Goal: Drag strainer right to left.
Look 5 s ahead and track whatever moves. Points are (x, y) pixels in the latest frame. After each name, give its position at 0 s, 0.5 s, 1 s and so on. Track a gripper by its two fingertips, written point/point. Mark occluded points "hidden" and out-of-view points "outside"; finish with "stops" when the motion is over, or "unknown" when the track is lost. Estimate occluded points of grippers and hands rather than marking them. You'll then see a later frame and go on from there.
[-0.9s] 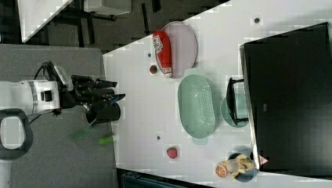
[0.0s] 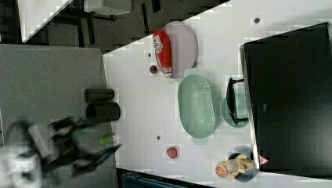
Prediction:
green oval strainer: (198, 106) (198, 106) (198, 106) (198, 106) (191, 108) (184, 109) (175, 109) (165, 108) (156, 108) (146, 109) (137, 110)
black robot gripper: (108, 119)/(121, 145) (142, 109)/(152, 133) (177, 99)/(184, 120) (196, 97)/(201, 118) (189, 100)/(193, 120) (181, 103)/(184, 123) (173, 104)/(175, 122) (164, 103)/(166, 121) (155, 102)/(157, 119) (147, 103)/(148, 120) (139, 105)/(140, 121)

